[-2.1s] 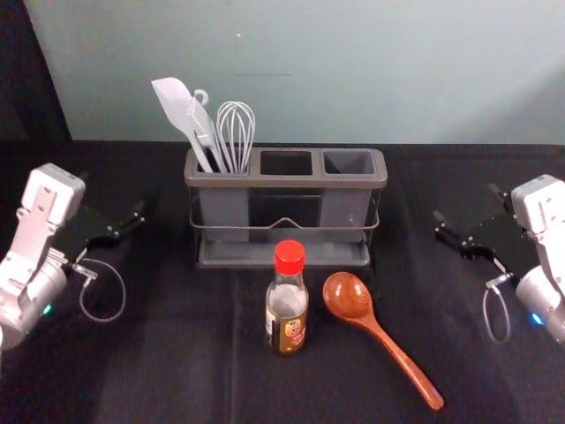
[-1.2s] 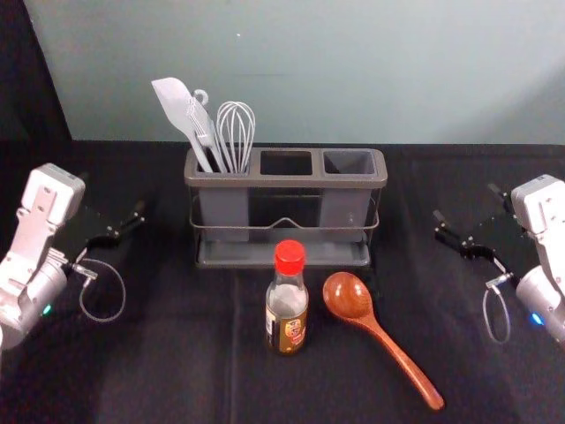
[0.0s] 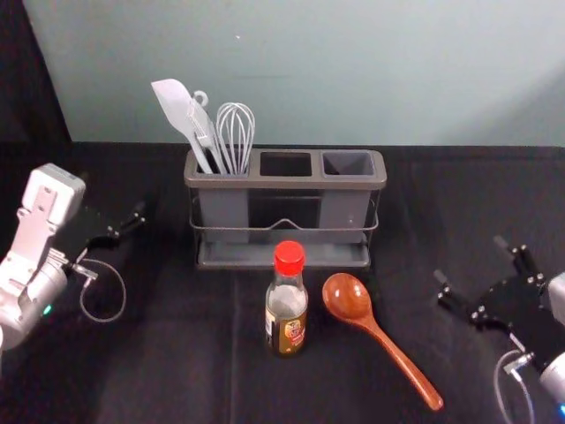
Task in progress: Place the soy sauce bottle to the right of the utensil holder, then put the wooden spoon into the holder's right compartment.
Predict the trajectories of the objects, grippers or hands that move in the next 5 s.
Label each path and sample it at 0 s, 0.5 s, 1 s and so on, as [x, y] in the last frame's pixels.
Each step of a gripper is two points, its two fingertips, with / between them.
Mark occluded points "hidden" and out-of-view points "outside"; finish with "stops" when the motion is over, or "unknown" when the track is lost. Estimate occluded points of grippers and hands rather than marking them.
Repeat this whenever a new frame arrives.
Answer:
soy sauce bottle with red cap: [287, 300] [287, 300] [287, 300] [287, 300] [288, 299] [300, 284] [344, 257] [415, 236] [426, 217] [419, 214] [413, 210]
robot's right gripper: [440, 275]/[496, 242] [367, 298]/[420, 259] [291, 288]/[340, 246] [254, 275]/[302, 233] [263, 262]/[293, 237] [275, 250]/[295, 233] [336, 207]/[357, 192] [411, 189]/[431, 177] [424, 169]/[445, 161] [420, 155]/[440, 149] [416, 159]/[435, 153]

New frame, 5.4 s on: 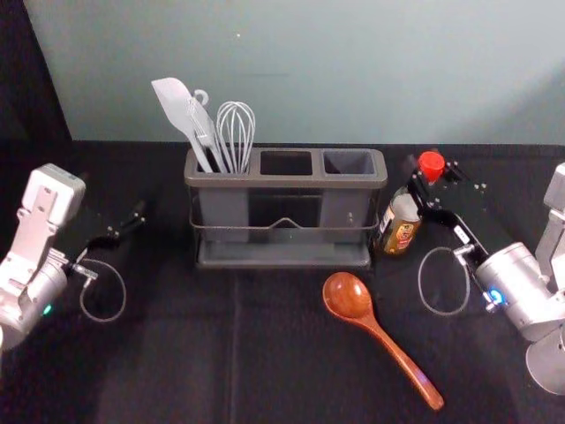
robot's right gripper: [413, 161]/[431, 156] [404, 165]/[433, 156] [419, 144]/[471, 130] [402, 188]/[456, 166] [364, 265]/[416, 239] [343, 292]/[393, 264] [344, 291]/[394, 263] [341, 313]/[387, 284] [333, 319]/[379, 291] [324, 306]/[369, 278] [320, 307]/[366, 280]

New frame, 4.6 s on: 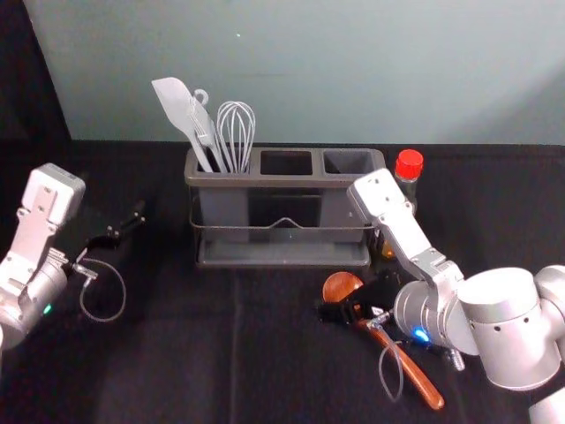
wooden spoon: [375, 330] [375, 330] [375, 330] [377, 331] [388, 335] [406, 322] [426, 287] [438, 263] [441, 259] [434, 248] [402, 187]
robot's right gripper: [323, 306]/[368, 278] [321, 308]/[366, 280] [322, 309]/[367, 283] [326, 306]/[365, 284] [334, 311]/[373, 287] [352, 296]/[394, 269] [377, 255]/[425, 226] [397, 226]/[453, 195] [397, 226]/[453, 195] [394, 223]/[450, 192] [353, 160]/[406, 120]

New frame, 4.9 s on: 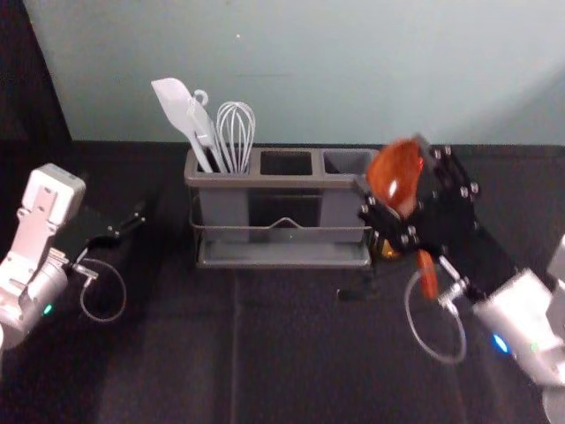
wooden spoon: [407, 204] [380, 118] [368, 108] [357, 98] [349, 102] [347, 124] [346, 140] [345, 154] [338, 170] stops
robot's right gripper: [361, 179]/[414, 142] [338, 87]/[392, 45] [323, 44]/[373, 6] [320, 38]/[367, 7] [327, 61]/[372, 35] [323, 82]/[366, 57] [325, 99]/[366, 75] [325, 109]/[366, 86] [328, 104]/[378, 77] [349, 41]/[409, 7] [438, 0]/outside

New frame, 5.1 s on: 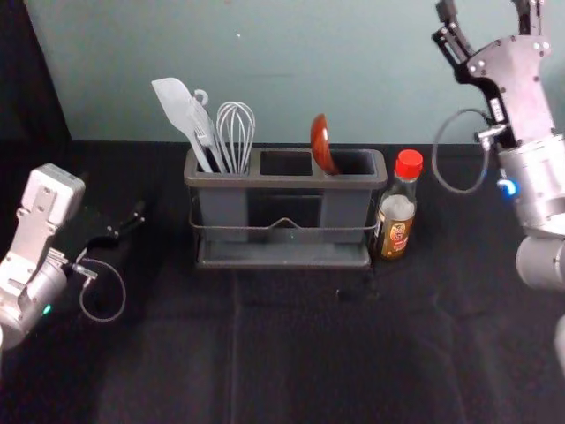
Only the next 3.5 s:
robot's right gripper: [456, 3]/outside [473, 66]/[536, 53] [454, 132]/[509, 119] [439, 159]/[492, 143] [430, 169]/[481, 153] stops

